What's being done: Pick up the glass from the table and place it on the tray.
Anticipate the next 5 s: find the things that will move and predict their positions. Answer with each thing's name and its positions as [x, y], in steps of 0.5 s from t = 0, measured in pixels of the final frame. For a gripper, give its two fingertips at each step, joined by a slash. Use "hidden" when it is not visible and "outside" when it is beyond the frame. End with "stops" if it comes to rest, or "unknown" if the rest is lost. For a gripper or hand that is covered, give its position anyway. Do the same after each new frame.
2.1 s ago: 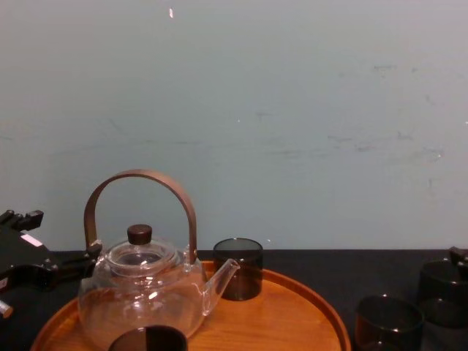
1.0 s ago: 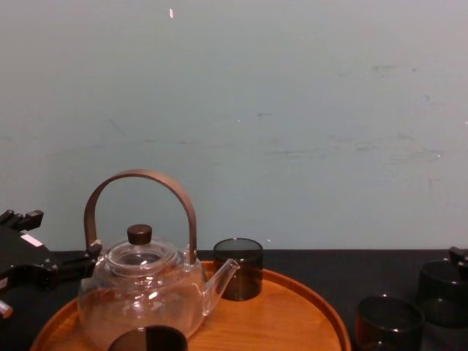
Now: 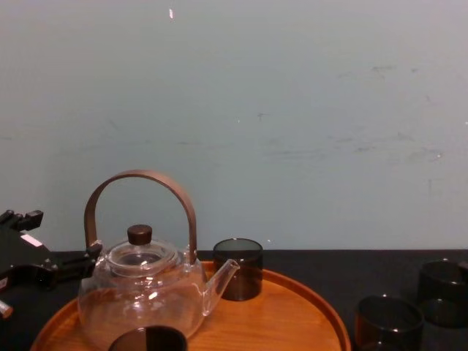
smoky glass cup: [389, 331] [389, 331] [389, 331] [389, 331] [389, 331] [389, 331] [389, 330] [386, 331] [387, 328] [378, 316] [340, 308]
right gripper: [461, 270]/[467, 242] [441, 299]/[467, 269] [421, 328]/[466, 297] [400, 344]/[445, 309] [380, 350]/[428, 318] [369, 350]/[416, 315] [359, 347]/[405, 312] [354, 346]/[397, 313] [353, 343]/[395, 312] [344, 334]/[386, 301] [304, 331]/[347, 293]

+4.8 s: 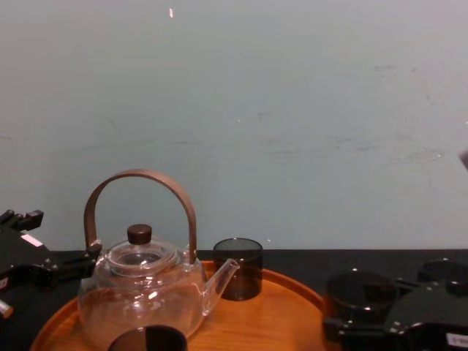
smoky glass cup: [361, 306] [309, 309] [271, 314] [259, 332] [251, 342] [249, 345] [247, 347] stops
right gripper: [325, 328]/[367, 292] [273, 336]/[316, 294] [234, 342]/[280, 298] [223, 348]/[269, 313] [216, 350]/[261, 324] [214, 350]/[259, 327] [212, 350]/[257, 331] [211, 350]/[257, 332] [212, 350]/[259, 333] [231, 350]/[277, 336] [277, 350]/[320, 344]

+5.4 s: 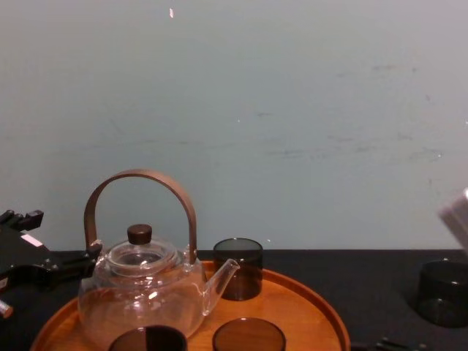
right gripper: [314, 350]/[354, 350] [409, 350]/[444, 348] outside outside [459, 303]/[467, 276] [445, 297]/[467, 270] [437, 291]/[467, 264] [426, 288]/[462, 264] [416, 285]/[456, 264] [417, 284]/[454, 268] [420, 284]/[455, 268]

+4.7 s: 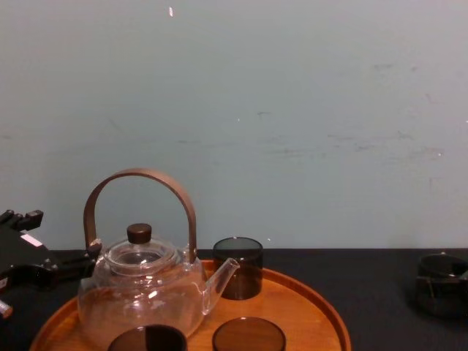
smoky glass cup: [445, 286] [447, 286] [443, 279] [437, 266] [415, 256] [380, 255] [350, 262] [326, 271] [310, 278] [300, 286] [295, 291]
right gripper: [418, 284]/[454, 268] [420, 284]/[456, 268] [416, 278]/[452, 261] [409, 266]/[446, 247] [387, 258]/[423, 235] [353, 259]/[389, 233] [323, 266]/[357, 239] [299, 275]/[334, 247] [283, 283]/[318, 254] [273, 291]/[308, 264] [268, 295]/[303, 267]

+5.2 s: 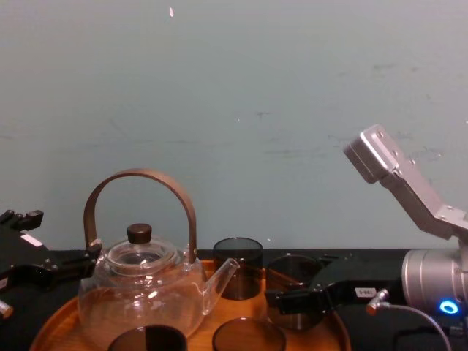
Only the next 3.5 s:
smoky glass cup: [294, 292] [291, 298] [290, 300] [290, 305] stops
right gripper: [267, 297]/[302, 268] [264, 302]/[299, 273] [263, 304]/[299, 274] [263, 304]/[300, 273] [266, 319]/[305, 286] [282, 329]/[321, 294] [330, 318]/[366, 284] [370, 306]/[407, 273]

